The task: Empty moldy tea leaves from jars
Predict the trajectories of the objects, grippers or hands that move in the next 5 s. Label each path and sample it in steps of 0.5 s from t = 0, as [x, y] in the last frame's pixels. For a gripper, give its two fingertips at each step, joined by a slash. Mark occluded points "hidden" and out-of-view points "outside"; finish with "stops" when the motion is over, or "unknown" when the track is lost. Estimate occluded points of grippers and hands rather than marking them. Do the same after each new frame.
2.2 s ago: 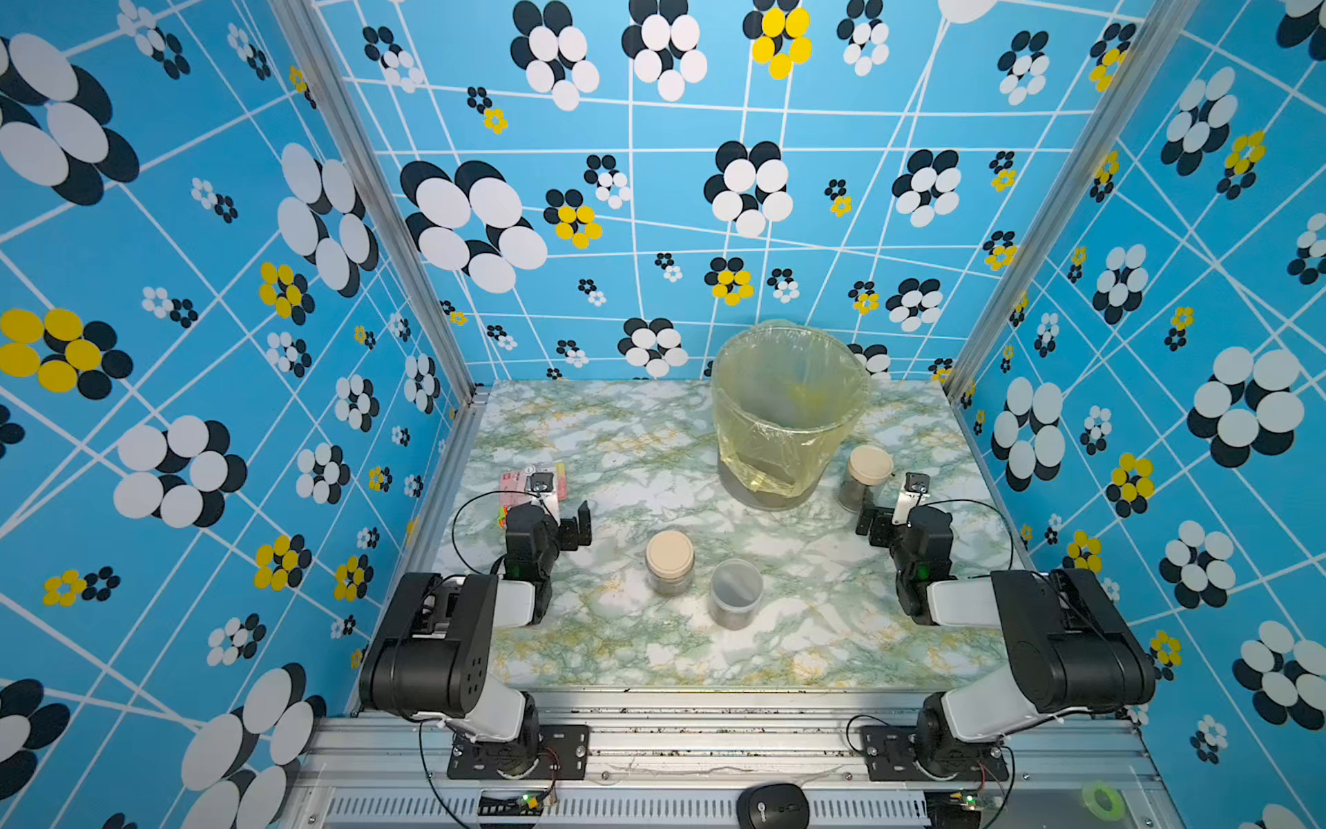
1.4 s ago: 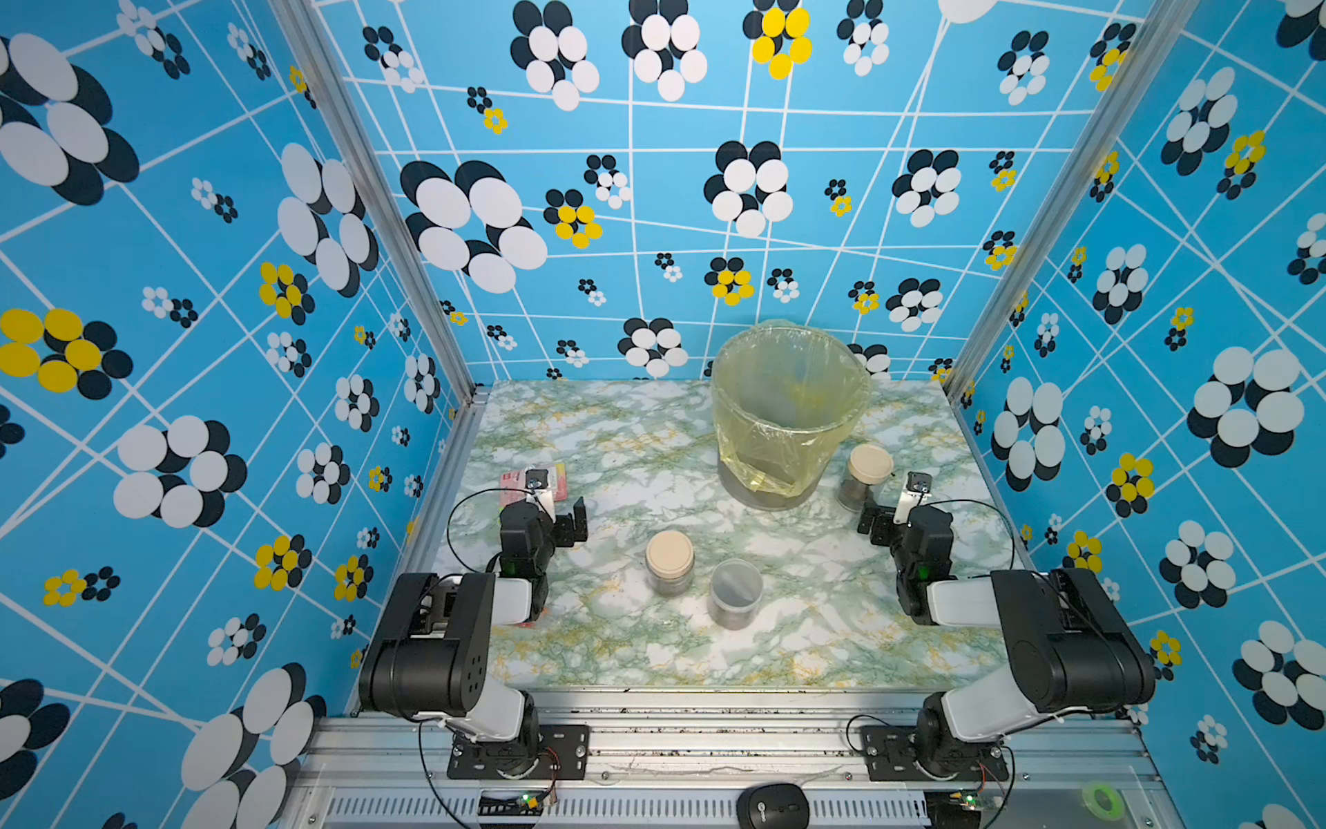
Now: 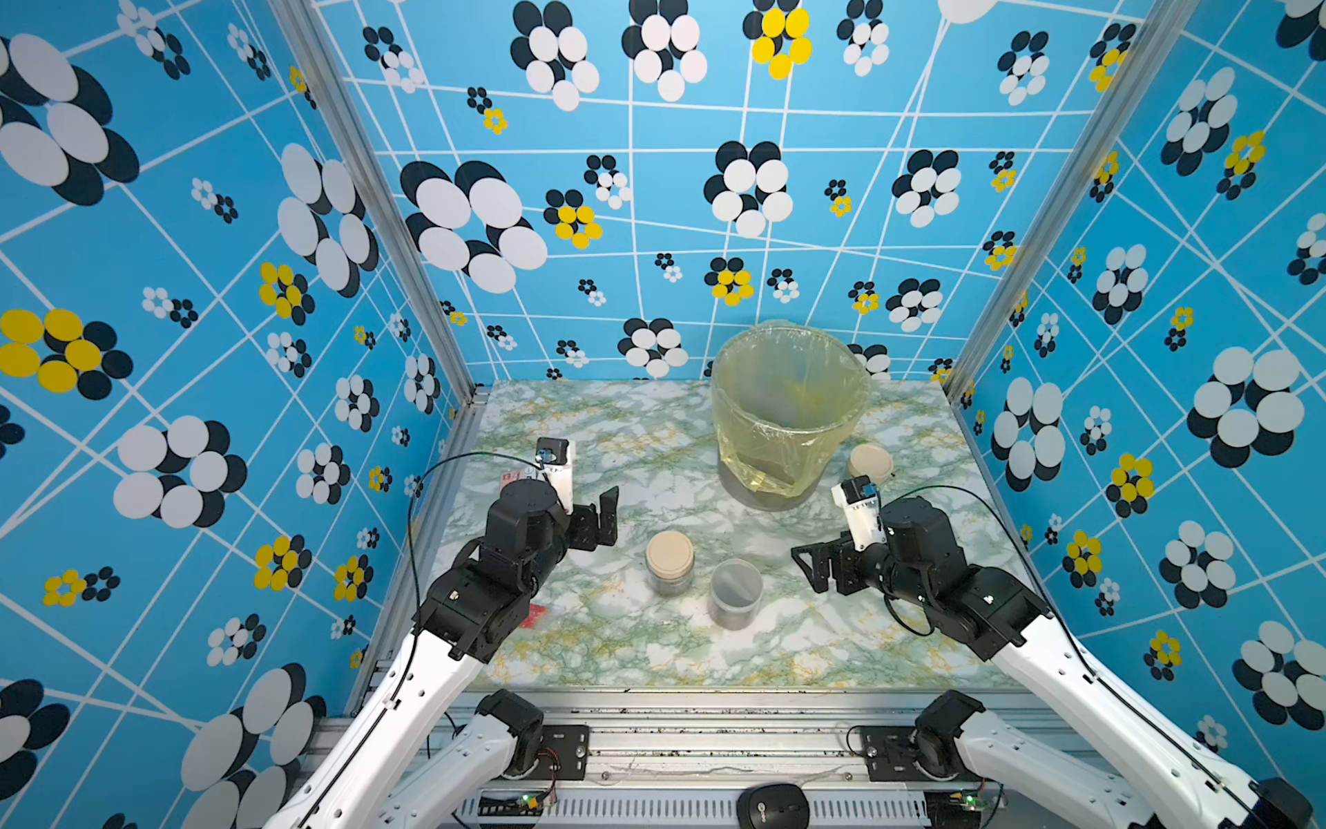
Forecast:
clear jar with tea leaves: [733, 595] [733, 595] [733, 595] [733, 595] [733, 595] [730, 582] [750, 532] [770, 475] [771, 437] [762, 433] [757, 435]
translucent jar lid: [736, 584] [736, 584] [736, 584] [736, 584] [735, 584] [733, 570] [760, 517] [787, 457] [792, 419] [785, 413] [779, 415]
robot's left gripper: [556, 482]/[617, 490] [555, 498]/[615, 506] [559, 504]/[619, 515] [558, 505]/[618, 516] [557, 505]/[617, 517] [561, 498]/[622, 513] [615, 442]/[665, 477] [706, 418]/[734, 474] [743, 419]/[767, 481] [746, 412]/[770, 473] [750, 410]/[774, 472]
robot's right gripper: [794, 552]/[841, 537] [747, 599]/[788, 569] [723, 607]/[763, 573] [719, 605]/[758, 570] [716, 607]/[750, 572] [714, 598]/[747, 564] [735, 536]/[773, 505] [781, 473]/[822, 456] [767, 433]/[807, 426] [762, 425]/[801, 421] [757, 427]/[795, 425]

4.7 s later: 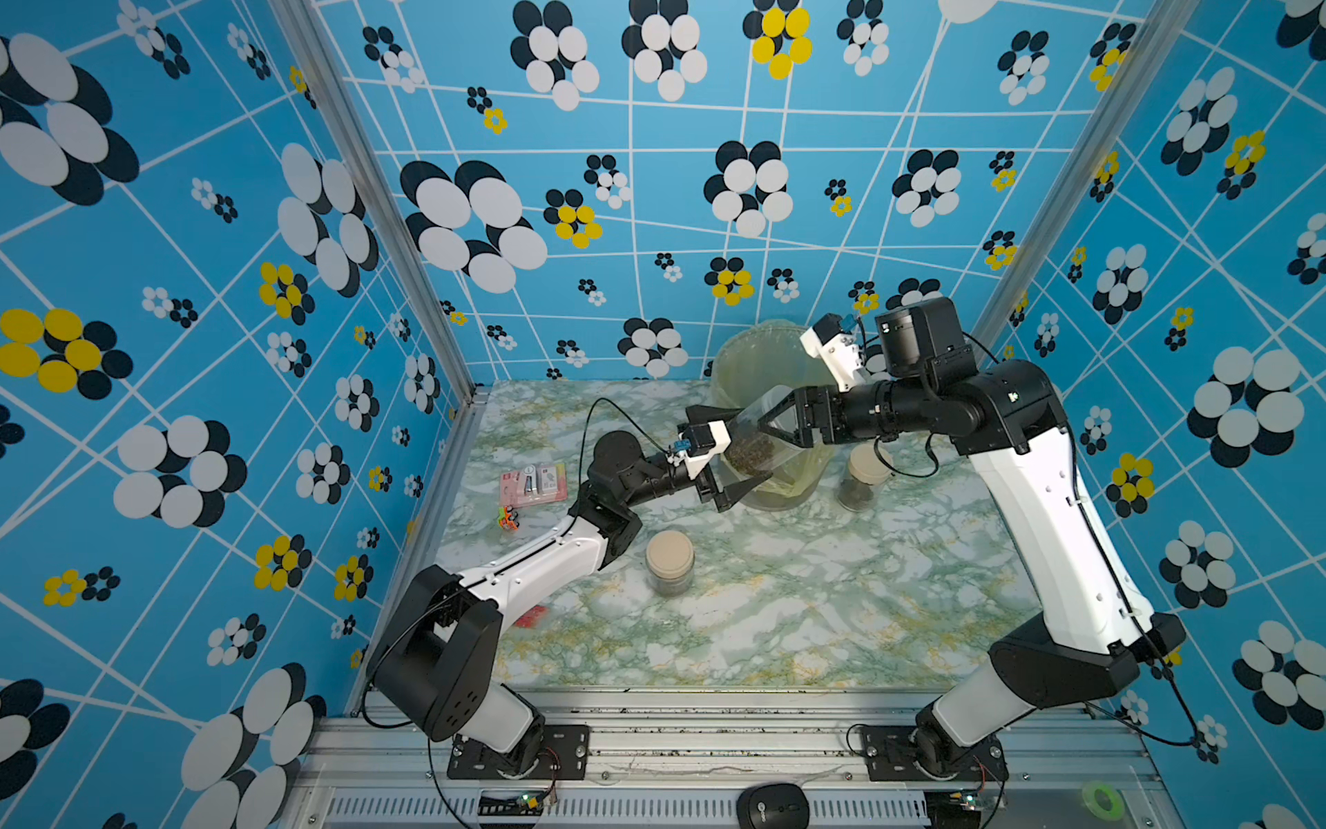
clear jar with tea leaves: [758, 431] [755, 438] [755, 439] [754, 435] [749, 427] [748, 421] [748, 419] [748, 419] [747, 423] [739, 418] [733, 408]
robot's left gripper: [747, 412]/[771, 473] [754, 413]/[777, 472] [758, 419]/[779, 474] [751, 409]/[775, 463] [743, 400]/[767, 452] [741, 393]/[764, 443] [741, 391]/[764, 441] [741, 391]/[765, 441] [742, 395]/[764, 449] [739, 396]/[750, 452] [737, 394]/[737, 441]
robot's right gripper: [761, 426]/[799, 423] [753, 432]/[790, 432] [755, 438]/[794, 437] [769, 437]/[812, 439] [769, 428]/[811, 439] [763, 409]/[804, 427] [760, 403]/[797, 422] [761, 403]/[794, 420] [761, 410]/[793, 423] [758, 417]/[784, 413] [753, 416]/[772, 394]

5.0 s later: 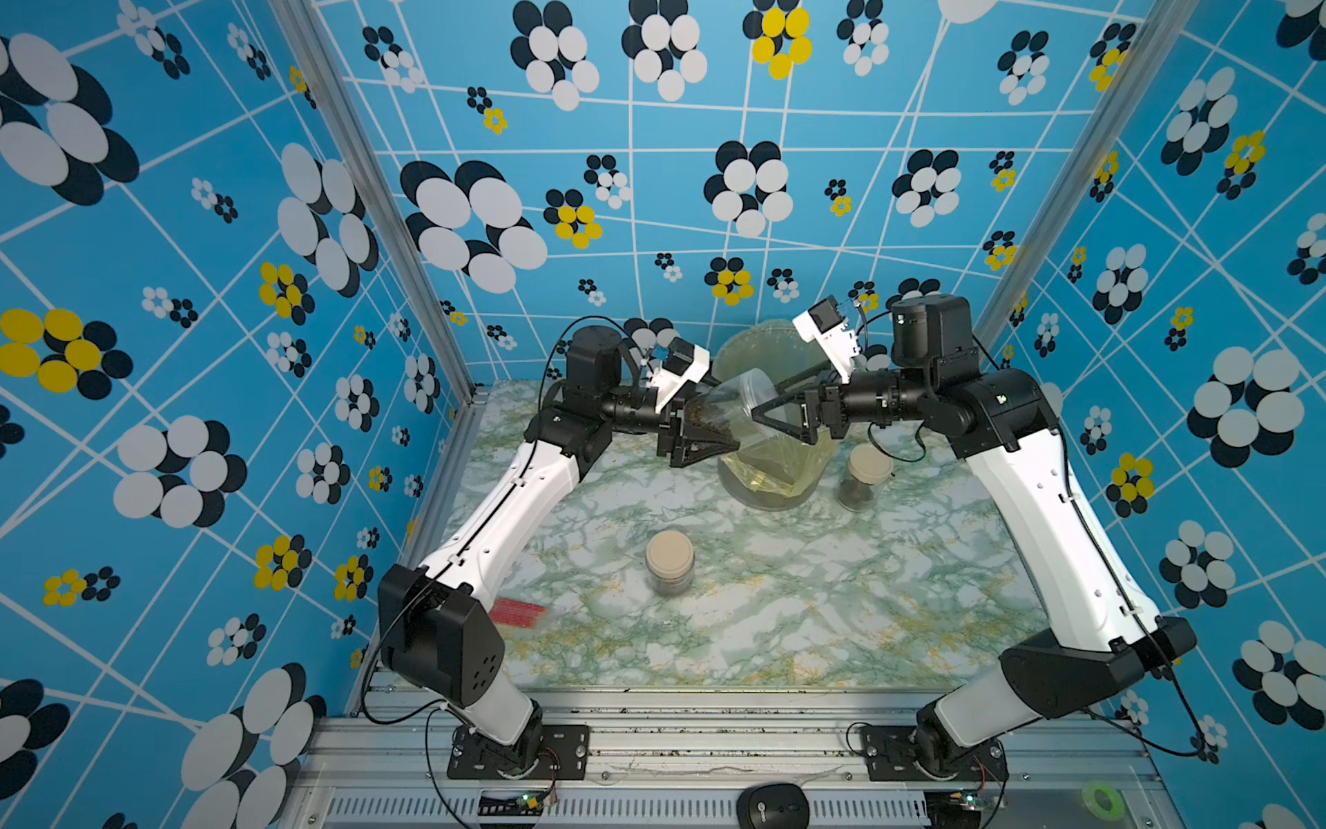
robot's left gripper: [737, 394]/[738, 442] [737, 389]/[735, 434] [727, 378]/[734, 429] [721, 375]/[741, 430] [718, 353]/[747, 405] [724, 359]/[751, 410] [731, 364]/[756, 415] [731, 365]/[756, 417] [732, 367]/[756, 417] [735, 374]/[757, 427] [739, 390]/[754, 447]
robot's right gripper: [754, 415]/[773, 395] [752, 427]/[773, 398] [765, 433]/[793, 414] [772, 411]/[801, 421] [761, 386]/[790, 405] [760, 375]/[792, 394] [757, 379]/[791, 397] [754, 379]/[789, 397] [755, 379]/[786, 395] [757, 389]/[787, 402] [761, 414]/[787, 412]

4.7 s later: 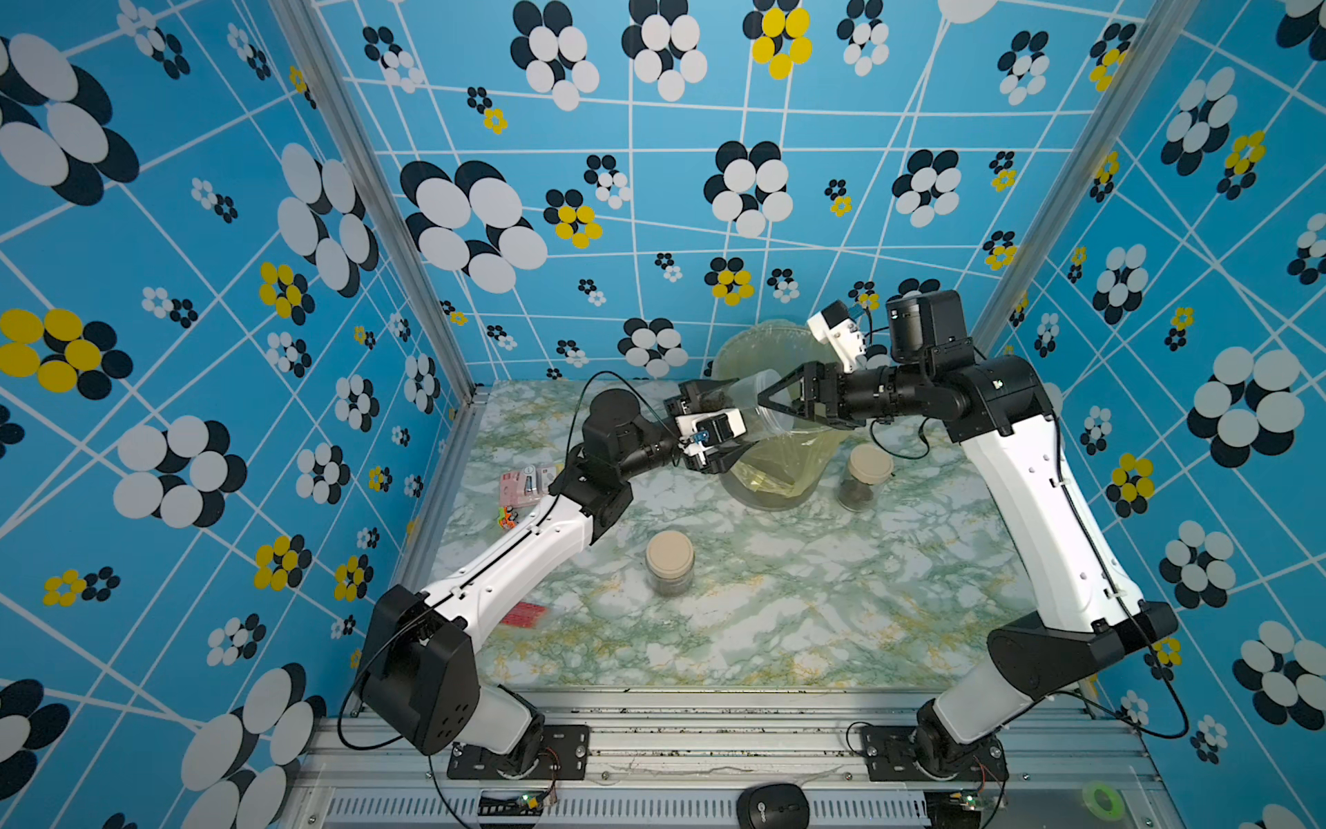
clear jar with tea leaves: [742, 408] [738, 413] [733, 417] [727, 409] [722, 395] [731, 392] [738, 382] [744, 383] [750, 388] stops
translucent jar lid: [773, 400] [766, 403] [760, 403] [753, 394] [747, 378] [761, 380] [771, 376] [777, 380] [783, 385] stops
robot's left gripper: [738, 382]/[757, 437] [736, 397]/[747, 452] [735, 404]/[735, 447] [729, 386]/[729, 430] [717, 371]/[728, 423] [725, 368]/[746, 424] [733, 352]/[755, 407] [739, 359]/[758, 413] [745, 360]/[762, 415] [752, 366]/[764, 426] [755, 376]/[760, 430]
robot's right gripper: [759, 401]/[788, 409] [758, 421]/[780, 411] [756, 427]/[771, 400] [756, 444]/[775, 411] [764, 435]/[790, 414] [772, 397]/[800, 407] [769, 370]/[796, 392] [762, 368]/[791, 390] [767, 372]/[794, 391] [771, 383]/[797, 393] [773, 392]/[795, 388]

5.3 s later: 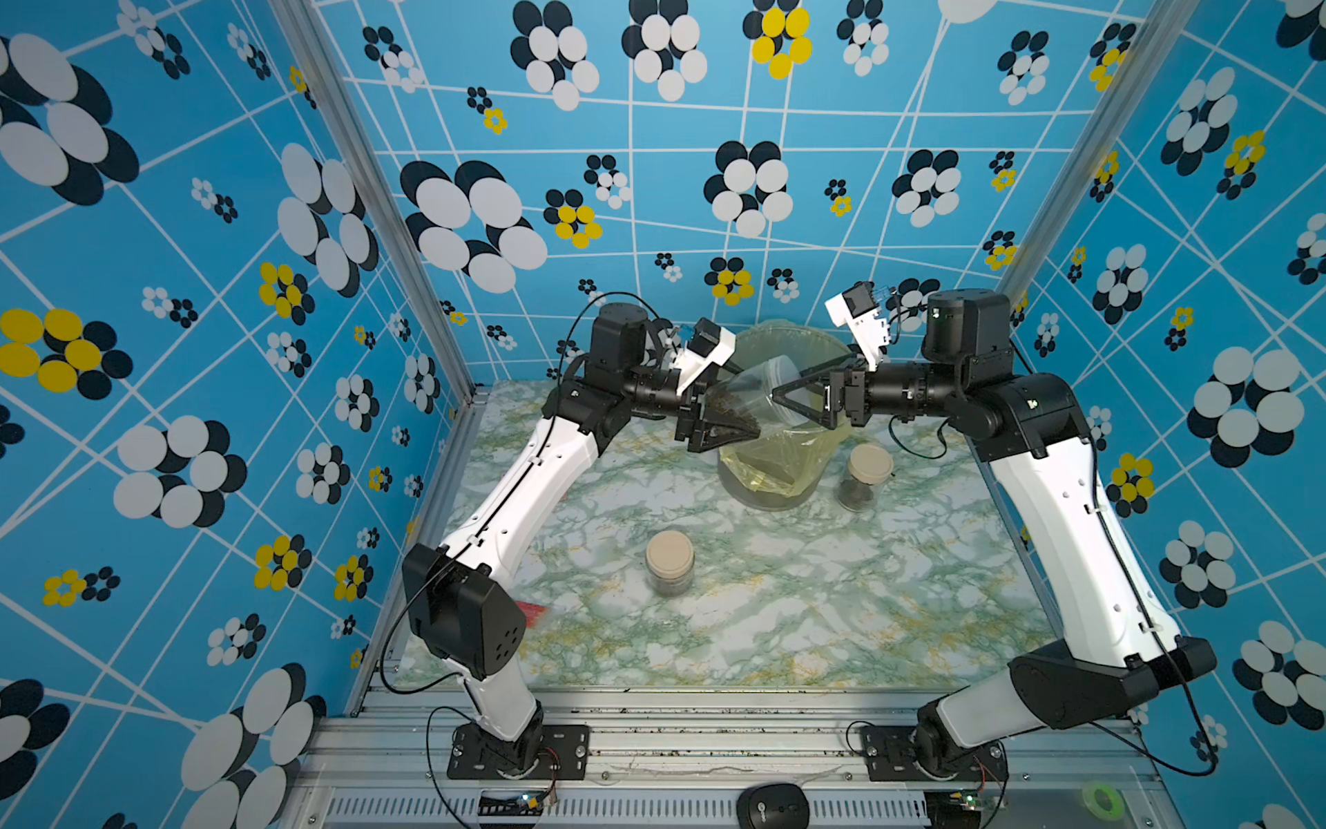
clear jar with tea leaves: [754, 396] [753, 397] [751, 397] [750, 397] [749, 395] [748, 394] [742, 396] stops
translucent jar lid: [785, 388] [785, 388] [784, 388] [786, 387] [800, 383] [811, 384] [821, 400] [842, 475] [847, 533] [846, 545] [841, 547]
robot's left gripper: [759, 383]/[757, 429] [755, 389]/[753, 432] [755, 389]/[753, 431] [756, 388]/[755, 431] [758, 387]/[757, 431] [754, 381]/[753, 426] [745, 379]/[747, 428] [727, 371]/[738, 424] stops
robot's right gripper: [773, 396]/[794, 383] [770, 399]/[789, 382] [771, 398]/[788, 383] [776, 396]/[792, 382] [780, 394]/[796, 381] [799, 384]/[817, 374] [806, 402]/[832, 396] [828, 474]/[864, 475] [835, 535]/[878, 541] [833, 552]/[877, 562] [828, 553]/[871, 563]

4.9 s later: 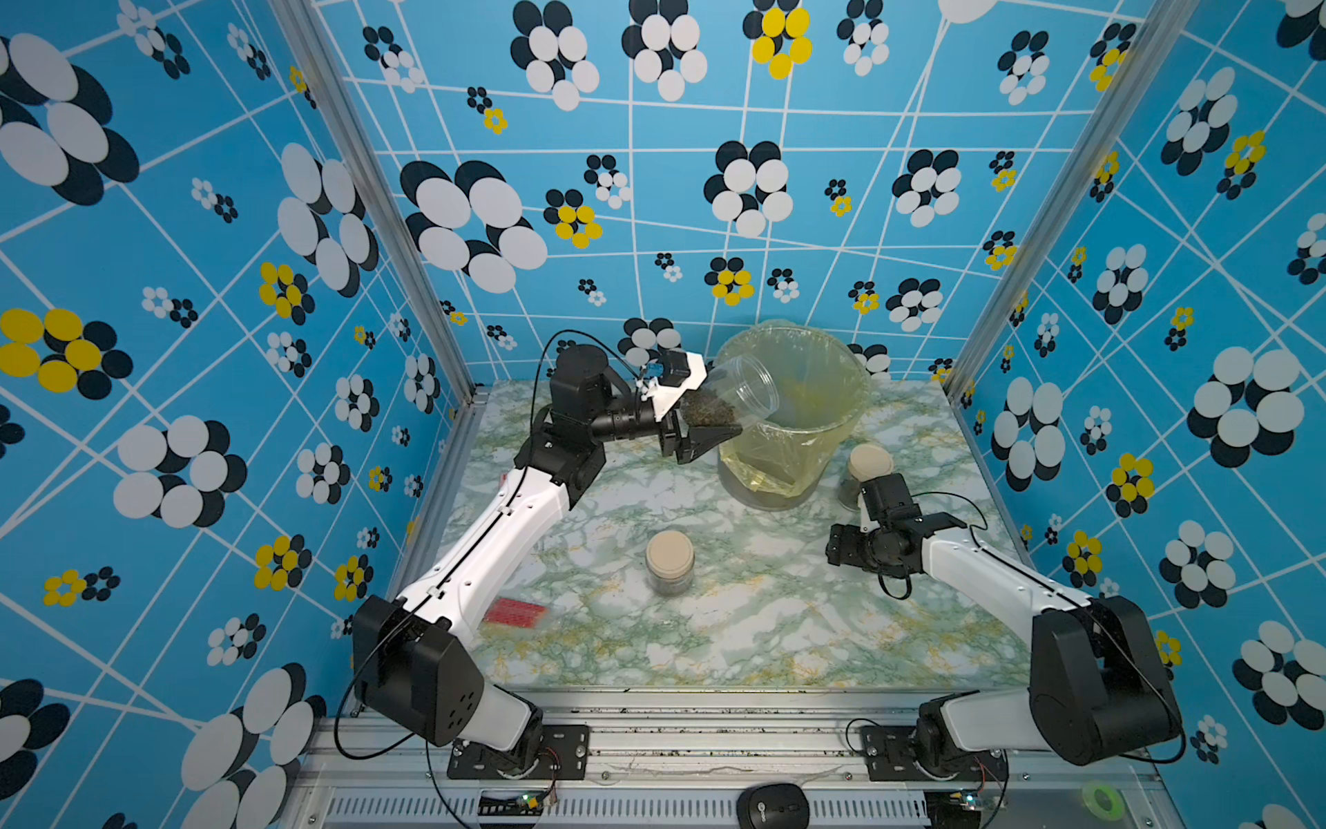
clear jar with tea leaves: [731, 396] [731, 399] [732, 397] [748, 377] [762, 371] [771, 367] [775, 365] [779, 363] [779, 365] [780, 362] [777, 352]
robot's left gripper: [726, 375]/[740, 429] [726, 377]/[741, 431] [727, 375]/[742, 429] [744, 352]/[757, 406] [761, 347]/[772, 401] [775, 341]/[786, 394] [785, 335]/[795, 388] [788, 337]/[798, 389] [789, 338]/[799, 389] [786, 343]/[798, 403] [772, 311]/[790, 379]
robot's right gripper: [829, 551]/[872, 561] [826, 559]/[873, 568] [833, 532]/[883, 543] [841, 460]/[887, 467] [812, 415]/[842, 420] [796, 373]/[824, 374] [786, 345]/[817, 348] [773, 340]/[804, 346] [773, 341]/[799, 347] [777, 335]/[801, 345] [782, 316]/[799, 332]

